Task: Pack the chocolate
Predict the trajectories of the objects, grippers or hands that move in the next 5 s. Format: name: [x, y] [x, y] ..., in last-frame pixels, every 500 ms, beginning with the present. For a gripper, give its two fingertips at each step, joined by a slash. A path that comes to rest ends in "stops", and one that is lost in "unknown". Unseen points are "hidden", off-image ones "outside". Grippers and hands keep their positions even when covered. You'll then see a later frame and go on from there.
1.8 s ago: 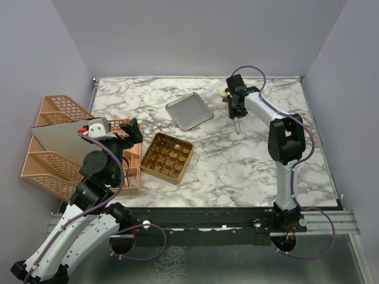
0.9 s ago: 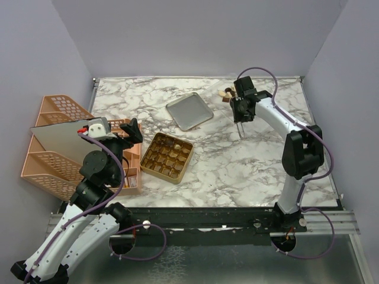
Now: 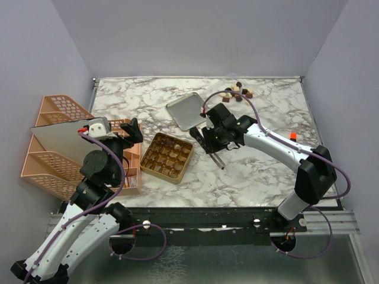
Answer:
metal tongs with black tips: [208, 148] [205, 158] [205, 159] [205, 159] [213, 135] [222, 112] [226, 109] [230, 106] [230, 107] [230, 107] [230, 110]
robot's right gripper: [207, 152]/[211, 150] [204, 163]/[208, 161] [204, 164]/[209, 161] [204, 163]/[208, 160] [206, 145]/[211, 143] [220, 115]/[226, 113] [227, 108]/[233, 107] [228, 110]/[235, 109] [228, 111]/[235, 111] stops

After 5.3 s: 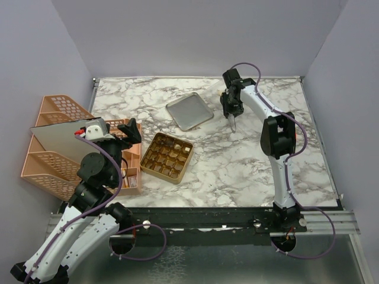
metal tongs with black tips: [229, 112] [228, 106] [228, 106] [232, 109] [233, 111] [231, 118] [229, 122] [229, 122] [229, 122] [226, 118] [220, 112]
robot's left gripper: [109, 123]/[134, 118] [109, 123]/[134, 118] [109, 123]/[134, 118] [109, 123]/[134, 118] [109, 123]/[134, 118] [109, 123]/[134, 118] [110, 123]/[135, 118] [110, 123]/[135, 118] [113, 122]/[137, 118] [122, 122]/[146, 119] [157, 117]/[175, 113]
robot's right gripper: [227, 117]/[235, 117] [226, 110]/[233, 109] [227, 110]/[232, 110] [230, 116]/[235, 115] [234, 114]/[239, 113] [234, 114]/[241, 113] [232, 120]/[241, 118] [234, 128]/[238, 127] [235, 126]/[237, 126] [236, 127]/[236, 127] [225, 119]/[225, 119]

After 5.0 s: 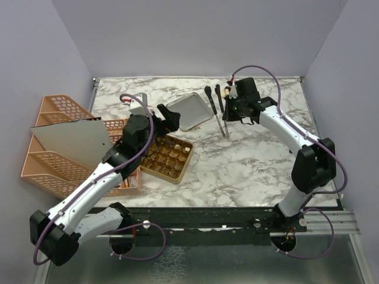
metal tongs with black tips: [219, 111] [204, 119] [203, 118] [204, 120] [204, 121] [204, 121] [203, 121] [202, 121] [202, 122] [200, 125] [206, 123]
robot's left gripper: [161, 118]/[179, 113] [183, 109]/[198, 102] [190, 110]/[200, 106] [198, 109]/[201, 106] [197, 110]/[200, 107] [195, 113]/[198, 110] [194, 113]/[196, 109] [193, 113]/[195, 109] [192, 115]/[194, 111] [189, 117]/[191, 113] [175, 119]/[183, 108]
robot's right gripper: [223, 119]/[223, 119] [208, 129]/[208, 129] [206, 126]/[206, 126] [205, 128]/[209, 128] [200, 125]/[214, 123] [199, 128]/[209, 126] [199, 130]/[207, 128] [198, 129]/[208, 127] [199, 128]/[207, 126] [198, 130]/[203, 128] [204, 128]/[209, 127]

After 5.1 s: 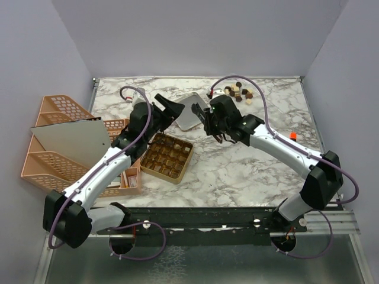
metal tongs with black tips: [207, 122] [229, 118] [242, 109] [242, 109] [238, 110] [234, 111] [232, 111] [233, 113] [234, 111] [226, 119] [213, 136]
brown square chocolate: hidden hidden [232, 106] [232, 106] [232, 106] [232, 106] hidden hidden hidden [208, 120] [197, 130]
robot's left gripper: [172, 115]/[183, 105] [141, 109]/[163, 105] [136, 122]/[158, 119] [133, 121]/[156, 119] [132, 121]/[155, 119] [131, 121]/[154, 118] [131, 121]/[153, 118] [130, 121]/[153, 118] [129, 121]/[152, 117] [124, 121]/[147, 117] [121, 122]/[144, 117]
robot's right gripper: [206, 127]/[212, 126] [227, 122]/[234, 121] [242, 112]/[248, 112] [237, 114]/[243, 115] [235, 113]/[242, 113] [232, 115]/[239, 116] [229, 115]/[236, 116] [231, 117]/[234, 117] [233, 114]/[236, 114] [227, 119]/[230, 119] [209, 147]/[212, 146]

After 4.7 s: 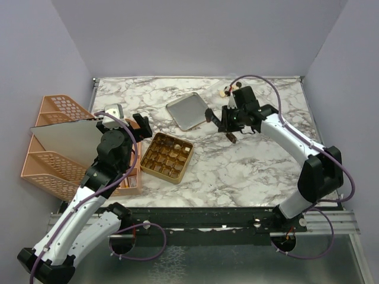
metal tongs with black tips: [221, 125] [208, 143] [207, 146] [205, 152] [200, 146] [194, 135] [202, 144] [207, 152] [205, 152] [203, 156] [202, 154]
brown square chocolate: [208, 120] [190, 137] [189, 138] hidden hidden [172, 129] hidden hidden hidden hidden [184, 156]
robot's left gripper: [123, 121]/[146, 117] [120, 123]/[143, 118] [118, 125]/[141, 120] [113, 128]/[136, 122] [115, 129]/[138, 123] [118, 120]/[141, 113] [121, 121]/[145, 117] [123, 129]/[146, 124] [124, 130]/[147, 125] [123, 132]/[145, 127] [122, 132]/[145, 127]
robot's right gripper: [219, 131]/[222, 130] [207, 148]/[210, 147] [207, 151]/[209, 150] [205, 158]/[207, 156] [201, 154]/[203, 153] [193, 137]/[195, 136] [201, 149]/[204, 148] [207, 157]/[210, 155] [205, 157]/[207, 156] [202, 162]/[206, 160] [201, 160]/[206, 159]

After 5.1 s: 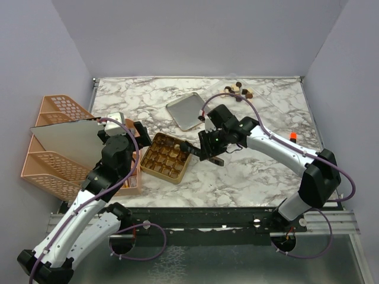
metal tongs with black tips: [202, 154] [203, 130] [229, 105] [244, 99] [246, 103] [248, 107] [248, 110] [248, 110] [248, 111] [248, 113] [231, 116]
robot's left gripper: [122, 132]/[145, 127] [129, 130]/[152, 127] [133, 130]/[155, 130] [135, 130]/[157, 131] [135, 130]/[158, 131] [135, 130]/[157, 131] [134, 130]/[157, 131] [134, 130]/[157, 131] [133, 130]/[156, 131] [131, 130]/[154, 130] [126, 130]/[149, 129]
robot's right gripper: [201, 159]/[206, 157] [203, 135]/[208, 134] [229, 109]/[234, 108] [244, 101]/[250, 101] [247, 107]/[253, 107] [249, 112]/[255, 112] [247, 113]/[254, 113] [246, 114]/[252, 114] [246, 114]/[251, 114] [247, 117]/[251, 117] [231, 120]/[234, 119]

